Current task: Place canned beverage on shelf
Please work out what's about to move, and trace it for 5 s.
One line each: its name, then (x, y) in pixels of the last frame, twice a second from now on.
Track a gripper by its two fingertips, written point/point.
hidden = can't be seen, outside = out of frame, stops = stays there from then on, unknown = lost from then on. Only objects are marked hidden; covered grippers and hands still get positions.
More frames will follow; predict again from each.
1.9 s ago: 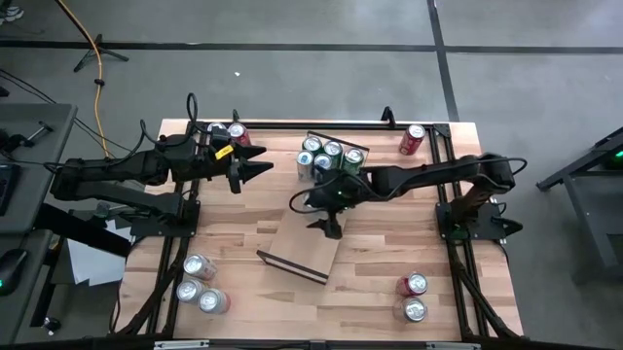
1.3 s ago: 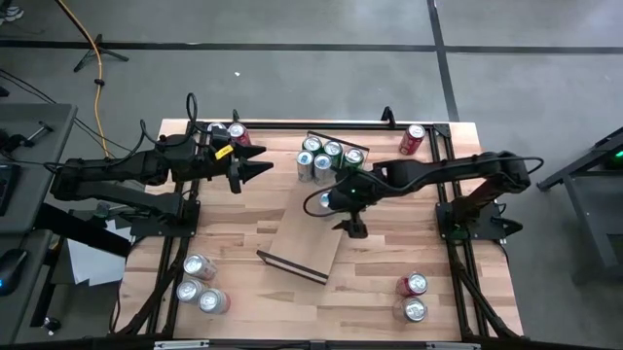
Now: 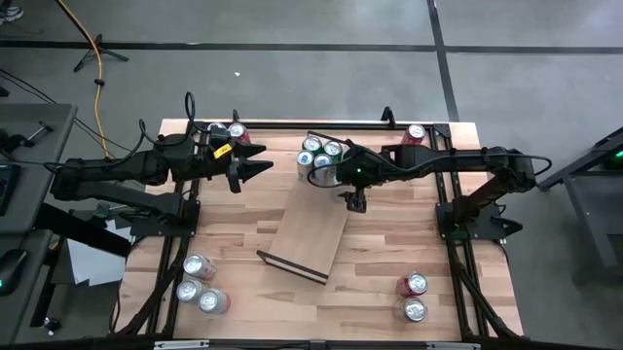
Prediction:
robot's left gripper: (267, 148)/(271, 160) (267, 148)/(271, 160) (267, 148)/(271, 160) (267, 148)/(271, 160) (267, 148)/(271, 160) (267, 148)/(271, 160) (267, 146)/(271, 160) (260, 135)/(269, 146) (282, 151)/(283, 152) (292, 156)/(292, 156) (295, 156)/(295, 156)
robot's right gripper: (339, 195)/(341, 175) (340, 190)/(343, 174) (342, 199)/(342, 198) (343, 197)/(343, 197) (338, 186)/(338, 186) (338, 180)/(338, 180) (357, 184)/(357, 184) (375, 165)/(375, 165) (369, 171)/(369, 171) stops

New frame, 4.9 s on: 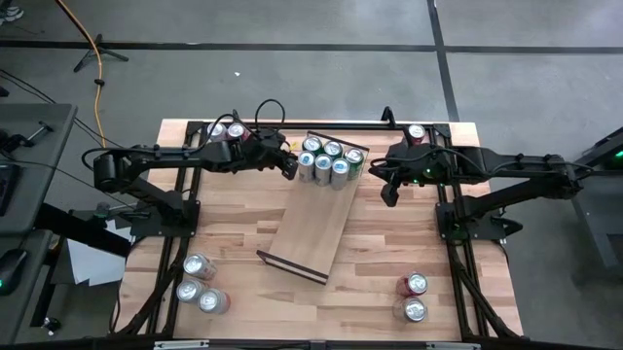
robot's left gripper: (295, 156)/(295, 156) (288, 146)/(288, 146) (259, 151)/(259, 151) (255, 157)/(255, 157) (255, 156)/(255, 156) (255, 156)/(255, 156) (256, 146)/(256, 147) (257, 128)/(260, 142) (258, 110)/(271, 123) (229, 111)/(248, 119) (232, 121)/(247, 133)
robot's right gripper: (369, 170)/(369, 170) (368, 169)/(368, 169) (359, 158)/(359, 158) (359, 158)/(359, 158) (359, 159)/(359, 159) stops

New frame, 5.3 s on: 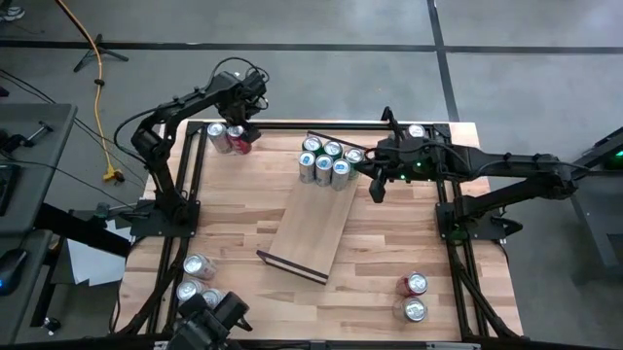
red soda can: (239, 138) (240, 137) (247, 137) (270, 151) (279, 184) (281, 201) (291, 200) (294, 186) stops
robot's left gripper: (232, 124)/(244, 139) (231, 129)/(240, 141) (241, 121)/(248, 130) (253, 141)/(255, 155) (277, 176)/(270, 188) (277, 181)/(271, 193) (279, 187)/(283, 199) (283, 173)/(290, 183) (285, 175)/(292, 187) (289, 173)/(296, 186) (293, 171)/(302, 186)

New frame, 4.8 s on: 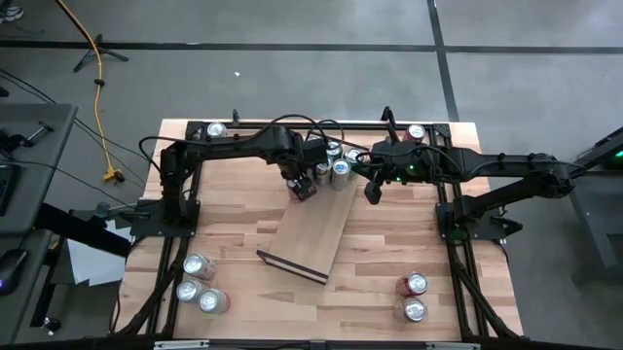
robot's left gripper: (293, 172)/(301, 185) (296, 169)/(306, 186) (301, 154)/(307, 175) (274, 174)/(279, 191) (270, 187)/(270, 187) (282, 190)/(282, 190) (292, 193)/(292, 193) (298, 192)/(298, 192) (288, 181)/(288, 181) (266, 150)/(266, 150) (267, 151)/(267, 151)

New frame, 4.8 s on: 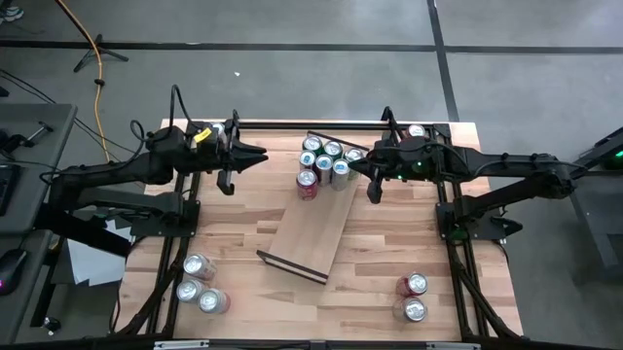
red soda can: (412, 140) (412, 140) (412, 140) (412, 140) (411, 140) (401, 149) (379, 176) (357, 207) (338, 198) (329, 192) (327, 191)
robot's right gripper: (349, 165)/(349, 165) (363, 146)/(369, 141) (392, 131)/(415, 128) (405, 128)/(427, 130) (401, 137)/(422, 138) (396, 137)/(412, 132) (398, 183)/(399, 165) (356, 209)/(361, 192) (337, 201)/(345, 183) (327, 195)/(336, 179) (326, 196)/(337, 178)

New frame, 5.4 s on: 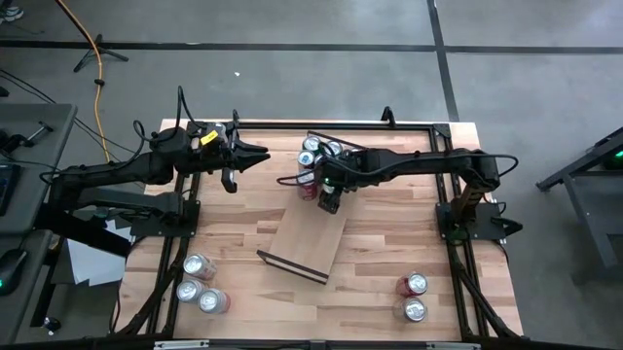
robot's left gripper: (268, 150)/(268, 150) (269, 153)/(269, 154) (275, 174)/(275, 174) (273, 186)/(273, 186) (273, 184)/(273, 184) (273, 184)/(273, 184) (270, 172)/(270, 172) (265, 160)/(265, 160) stops
robot's right gripper: (323, 194)/(333, 175) (344, 196)/(346, 181) (351, 208)/(351, 208) (339, 206)/(339, 206) (335, 201)/(335, 201) (334, 197)/(334, 197) (347, 197)/(347, 197) (351, 172)/(351, 172) (351, 172)/(351, 171) (360, 194)/(363, 175) (395, 241)/(411, 236)

